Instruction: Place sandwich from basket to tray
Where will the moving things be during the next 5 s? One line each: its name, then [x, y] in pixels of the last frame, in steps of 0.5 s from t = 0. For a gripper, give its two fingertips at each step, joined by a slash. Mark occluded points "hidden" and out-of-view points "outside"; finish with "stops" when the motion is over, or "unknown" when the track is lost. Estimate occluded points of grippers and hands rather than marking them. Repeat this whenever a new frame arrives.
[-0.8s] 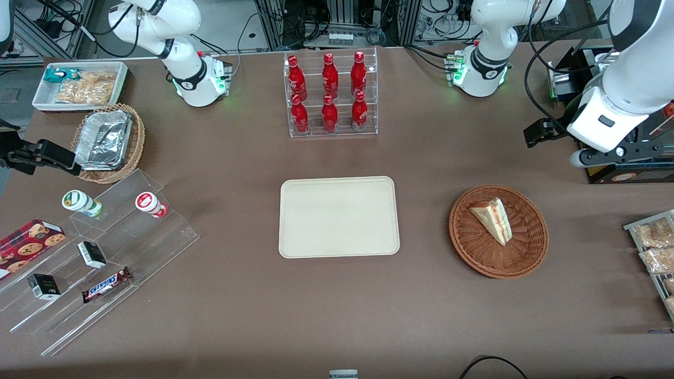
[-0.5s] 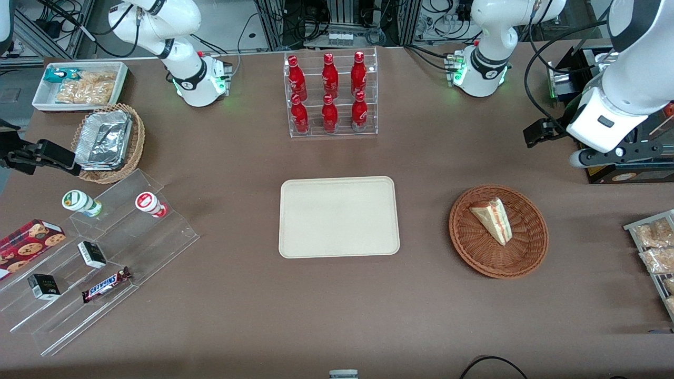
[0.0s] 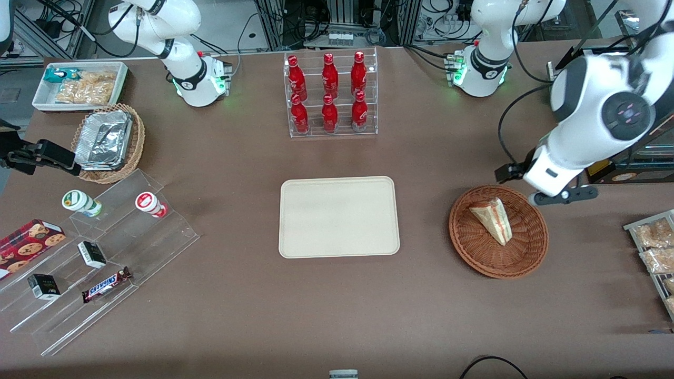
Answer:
wrapped triangular sandwich: [493, 220] [493, 220] [493, 221] [492, 224] [491, 226] [485, 218] [415, 209] [358, 208] [342, 208] stops
gripper: [502, 181]/[536, 176] [483, 204]/[510, 193] [481, 219]/[504, 205] [479, 221]/[498, 208] [487, 221]/[493, 217] [485, 210]/[489, 208] [409, 187]/[414, 187] [347, 191]/[355, 191] [338, 195]/[348, 195] [326, 195]/[348, 196] [330, 201]/[359, 200]

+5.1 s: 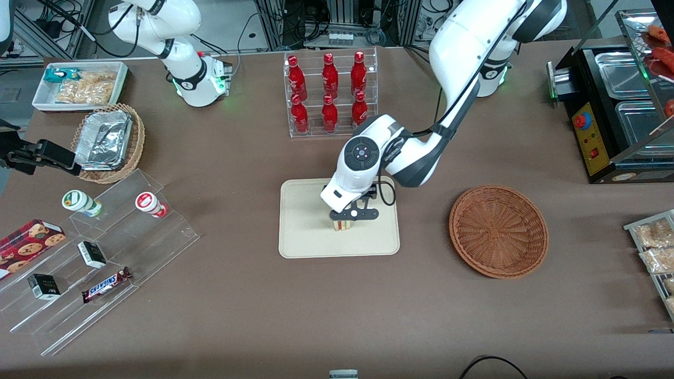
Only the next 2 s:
gripper: [333, 201]/[362, 200] [378, 190]/[412, 185] [466, 160]/[505, 153] [516, 125]/[558, 116] [527, 118]/[569, 108]

